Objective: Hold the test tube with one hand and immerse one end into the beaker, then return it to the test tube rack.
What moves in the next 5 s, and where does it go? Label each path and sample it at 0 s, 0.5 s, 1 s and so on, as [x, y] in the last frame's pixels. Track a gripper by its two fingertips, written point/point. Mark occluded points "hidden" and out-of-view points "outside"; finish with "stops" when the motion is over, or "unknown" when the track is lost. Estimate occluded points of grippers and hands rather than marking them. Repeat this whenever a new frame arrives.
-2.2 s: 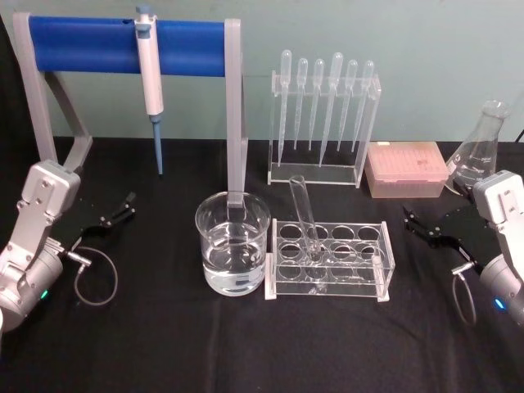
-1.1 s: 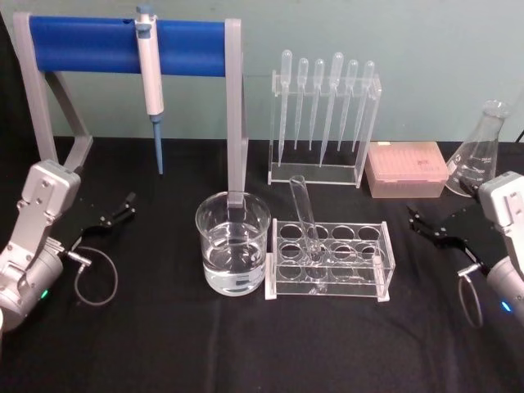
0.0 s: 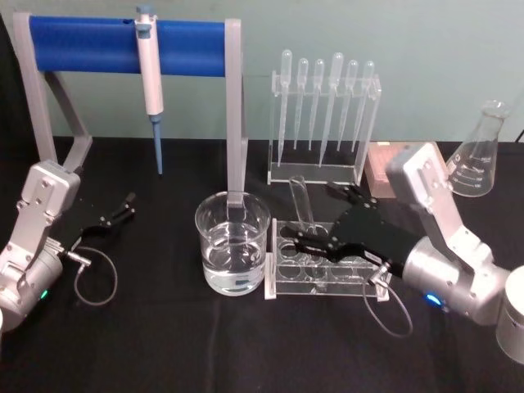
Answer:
clear glass test tube: [309, 234] [309, 234] [310, 233] [317, 216] [331, 178] [332, 173] [332, 172] [332, 172] [332, 172] [332, 172] [298, 152]
robot's right gripper: [293, 231]/[331, 192] [278, 231]/[313, 194] [283, 215]/[306, 193] [293, 200]/[303, 191] [315, 149]/[326, 142] [318, 142]/[330, 135] [318, 143]/[330, 136] [318, 144]/[329, 136] [318, 144]/[329, 136] [318, 144]/[329, 136] [295, 119]/[307, 111]

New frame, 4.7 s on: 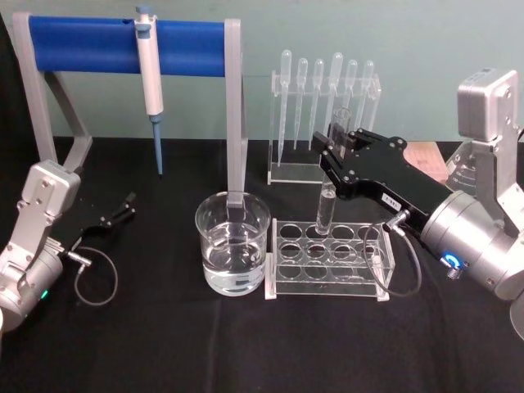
clear glass test tube: [332, 172] [275, 139] [236, 174] [236, 187] [236, 199] [236, 211] stops
robot's right gripper: [318, 143]/[329, 136] [263, 111]/[275, 102] [217, 147]/[228, 139] [219, 186]/[228, 178] stops

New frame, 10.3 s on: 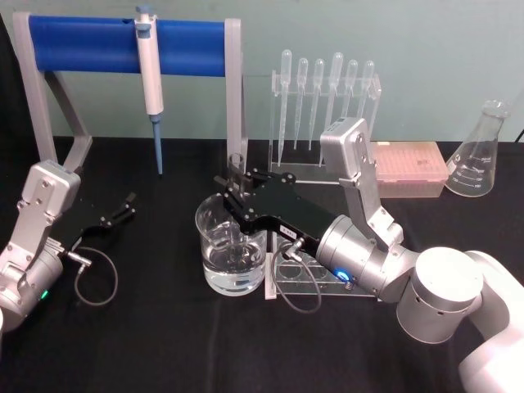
clear glass test tube: [236, 211] [236, 211] [236, 211] [236, 211] [236, 211] [254, 170] [272, 129] [290, 145] [308, 174] [323, 200] [323, 211]
robot's right gripper: [220, 186]/[230, 178] [220, 186]/[230, 178] [220, 186]/[230, 178] [220, 186]/[230, 178] [220, 186]/[230, 178] [215, 151]/[225, 142] [243, 92]/[255, 82] [309, 130]/[321, 121] [309, 169]/[321, 161] [310, 172]/[321, 164] [311, 185]/[322, 177]

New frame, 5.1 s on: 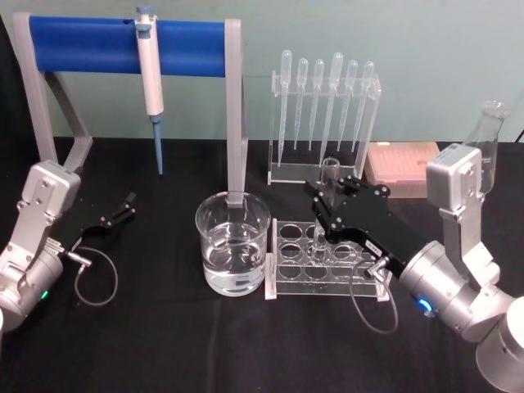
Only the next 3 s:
clear glass test tube: [323, 213] [317, 228] [311, 234] stops
robot's right gripper: [310, 188]/[321, 181] [302, 205]/[313, 197] [295, 218]/[320, 198] [353, 243]/[404, 214] [421, 225]/[475, 210] [417, 227]/[470, 211] [416, 227]/[469, 212]

